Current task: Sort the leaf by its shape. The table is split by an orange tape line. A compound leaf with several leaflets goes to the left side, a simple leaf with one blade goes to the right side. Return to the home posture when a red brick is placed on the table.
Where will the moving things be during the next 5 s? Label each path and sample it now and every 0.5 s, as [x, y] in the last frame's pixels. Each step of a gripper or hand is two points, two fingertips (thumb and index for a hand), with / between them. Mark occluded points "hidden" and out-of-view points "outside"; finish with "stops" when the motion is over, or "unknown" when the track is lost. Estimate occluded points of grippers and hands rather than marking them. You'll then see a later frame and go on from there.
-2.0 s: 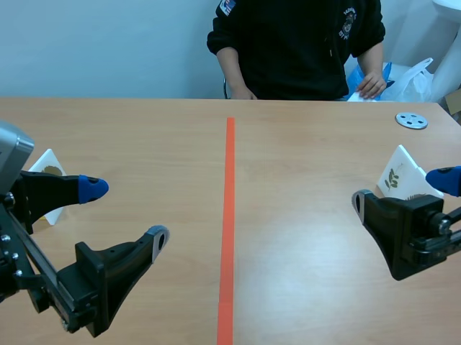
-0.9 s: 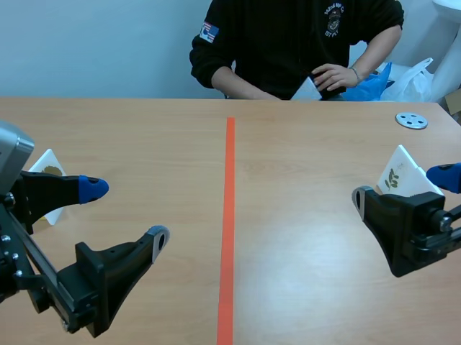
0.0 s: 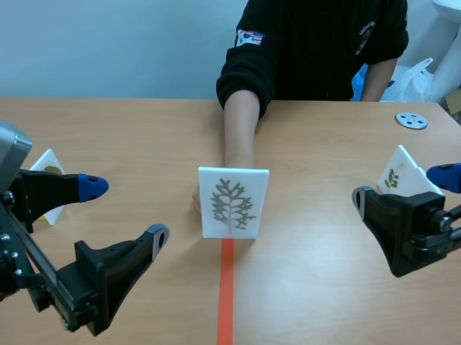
white card with branching lobed leaf: [233, 203] [230, 203] [230, 203] [230, 203] [230, 203] [230, 203] [229, 204] [226, 207] [250, 182] [299, 148] [372, 150]
hand on the left: [245, 201]/[204, 208] [266, 159]/[214, 166] [248, 97]/[241, 101] [244, 98]/[235, 106] [246, 97]/[238, 106] [246, 97]/[238, 106] [246, 97]/[238, 106] [246, 98]/[238, 106] [246, 98]/[238, 106] [245, 97]/[238, 105] [247, 97]/[242, 106]
robot's right gripper: [359, 198]/[426, 178] [359, 198]/[426, 178] [354, 198]/[420, 173] [294, 206]/[345, 176] [240, 220]/[280, 183] [207, 245]/[245, 205] [219, 230]/[234, 215] [225, 224]/[228, 221] [231, 196]/[233, 194] [290, 171]/[293, 170] [359, 168]/[362, 167]

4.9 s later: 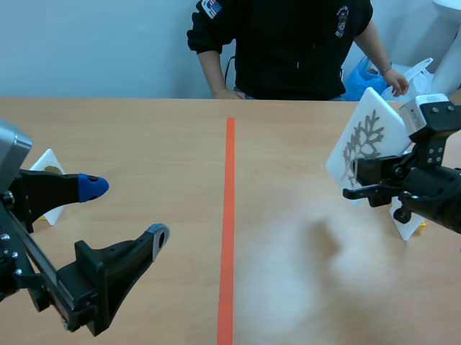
white card with branching lobed leaf: [368, 146] [390, 168] [398, 191] [396, 196] stops
white card with fern leaf: [415, 203] [415, 203] hidden [424, 206] stops
narrow white card with slender leaf: hidden hidden hidden hidden [411, 111] [384, 108] [319, 99] [307, 111] [306, 117] [287, 115] [237, 171]
hand on the left: [245, 96]/[240, 104] [257, 101]/[249, 111] [259, 101]/[251, 111] [258, 100]/[250, 110] [258, 99]/[251, 110] [260, 100]/[252, 109] [290, 98]/[284, 104] [283, 102]/[278, 111] [279, 108]/[272, 116] [282, 120]/[273, 128] [253, 191]/[225, 190]
hand on the right: [395, 94]/[403, 94] [354, 98]/[359, 97] [365, 103]/[376, 101] [384, 101]/[393, 99] [402, 98]/[411, 95] [385, 91]/[390, 94] [339, 85]/[340, 91] [323, 96]/[326, 101] [322, 99]/[326, 103] [336, 107]/[344, 112] outside
robot's right gripper: [354, 166]/[357, 166] [376, 184]/[379, 184] [384, 206]/[387, 206] [383, 208]/[394, 208] [380, 197]/[424, 196] [388, 144]/[435, 140] [381, 114]/[447, 100] [344, 187]/[405, 163] [319, 197]/[380, 171] stops

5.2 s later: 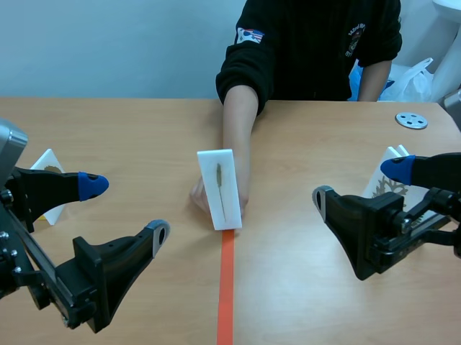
narrow white card with slender leaf: [220, 190] [227, 203] stops
hand on the left: [243, 214]/[209, 211] [254, 193]/[210, 197] [257, 141]/[224, 147] [252, 101]/[243, 110] [253, 101]/[245, 110] [253, 100]/[246, 109] [253, 100]/[245, 108] [252, 98]/[246, 106] [253, 92]/[253, 99] outside outside
hand on the right: outside outside outside [363, 99]/[369, 100] [356, 100]/[361, 100] [355, 104]/[364, 103] outside [376, 103]/[385, 105] [389, 101]/[400, 104] [374, 101]/[383, 104] [372, 101]/[381, 104]
robot's left gripper: [102, 185]/[157, 220] [102, 185]/[157, 220] [102, 185]/[156, 226] [97, 170]/[147, 203] [143, 178]/[186, 209] [168, 176]/[203, 213] [200, 180]/[232, 218] [203, 190]/[230, 219] [219, 205]/[238, 228] [229, 200]/[239, 209] [232, 203]/[233, 204]

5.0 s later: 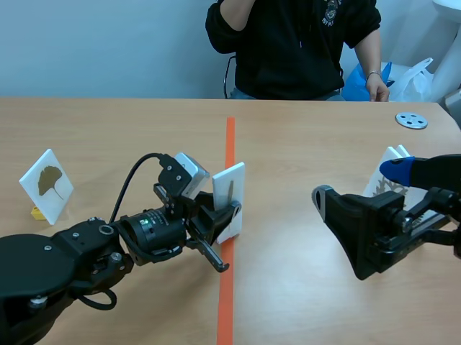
narrow white card with slender leaf: [229, 203] [192, 185] [91, 183] [41, 188] [32, 199] [31, 204] stops
small white card with round leaf: hidden hidden hidden hidden hidden hidden hidden hidden [274, 96] [252, 148] [229, 200]
hand on the left: outside outside outside outside [271, 101]/[264, 110] [269, 102]/[263, 112] outside [275, 103]/[268, 112] [268, 95]/[266, 109] [264, 137]/[236, 145] [259, 167]/[211, 168]
hand on the right: [372, 101]/[381, 104] [373, 101]/[381, 104] [369, 101]/[377, 103] [355, 102]/[363, 105] [336, 104]/[343, 109] [313, 101]/[319, 108] [311, 101]/[316, 108] [320, 101]/[326, 109] outside outside outside
robot's left gripper: [232, 201]/[233, 202] [198, 184]/[199, 184] [97, 189]/[99, 189] [38, 185]/[40, 184] [31, 196]/[33, 196] [19, 205]/[45, 201] outside/[16, 146] [16, 113]/[80, 128] [55, 180]/[112, 202] [103, 196]/[163, 225] [104, 194]/[163, 217]
robot's right gripper: [319, 197]/[380, 173] [319, 193]/[380, 169] [319, 188]/[380, 164] [319, 188]/[380, 164] [319, 188]/[380, 164] [319, 188]/[380, 164] [319, 188]/[380, 164] [320, 188]/[381, 164] [332, 198]/[393, 174] stops

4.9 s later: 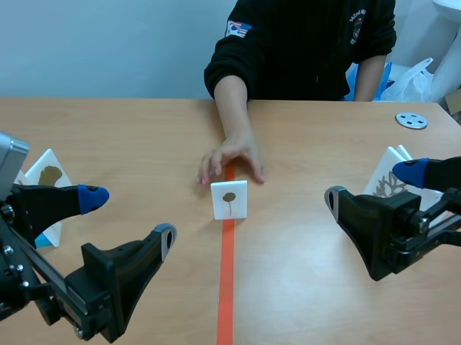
small white card with round leaf: [229, 200] [229, 200] [229, 200] [229, 200] [229, 200] [229, 200] [231, 200] [233, 202] [235, 201] [238, 201] [230, 190]
hand on the left: [262, 181]/[205, 182] [248, 111]/[232, 114] [247, 95]/[242, 99] [249, 94]/[245, 99] [249, 93]/[246, 99] [249, 93]/[246, 99] [249, 93]/[246, 99] [248, 93]/[245, 99] [254, 94]/[251, 99] stops
robot's left gripper: [103, 197]/[163, 224] [104, 192]/[163, 223] [140, 205]/[189, 233] [168, 187]/[213, 210] [191, 177]/[234, 201] [212, 190]/[253, 219] [221, 186]/[264, 213] [231, 197]/[246, 206] [216, 203]/[232, 211] [238, 201]/[239, 202] [236, 182]/[236, 182]

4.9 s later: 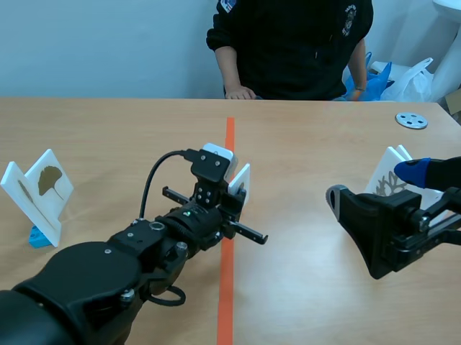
small white card with round leaf: [238, 189] [197, 194] [94, 213] [75, 226] [56, 240] [44, 248] hidden hidden [41, 247] stops
red and green brick flower: hidden hidden hidden hidden hidden hidden hidden hidden [236, 173] [233, 183] [227, 199]
hand on the left: [255, 96]/[250, 99] [249, 96]/[243, 99] [269, 98]/[261, 100] [280, 101]/[273, 105] [291, 104]/[285, 110] [297, 106]/[291, 114] [297, 106]/[291, 114] [296, 106]/[290, 114] [274, 160]/[251, 147] [264, 174]/[219, 162] [263, 161]/[193, 164]
hand on the right: outside outside [332, 103]/[340, 109] [321, 104]/[327, 110] [309, 104]/[314, 111] [303, 104]/[307, 111] [303, 104]/[307, 111] [303, 104]/[308, 111] outside outside outside
robot's left gripper: [237, 192]/[238, 192] [200, 196]/[201, 196] [97, 208]/[98, 208] [40, 246]/[41, 246] [36, 245]/[39, 245] [8, 243]/[36, 238] outside [31, 134]/[103, 158] [59, 167]/[129, 186] [67, 194]/[133, 212] [67, 194]/[133, 212]
robot's right gripper: [333, 197]/[394, 174] [333, 197]/[394, 174] [333, 197]/[394, 174] [333, 197]/[394, 174] [333, 197]/[394, 174] [333, 197]/[394, 174] [333, 197]/[394, 174] [344, 192]/[406, 168] [342, 189]/[404, 165] stops

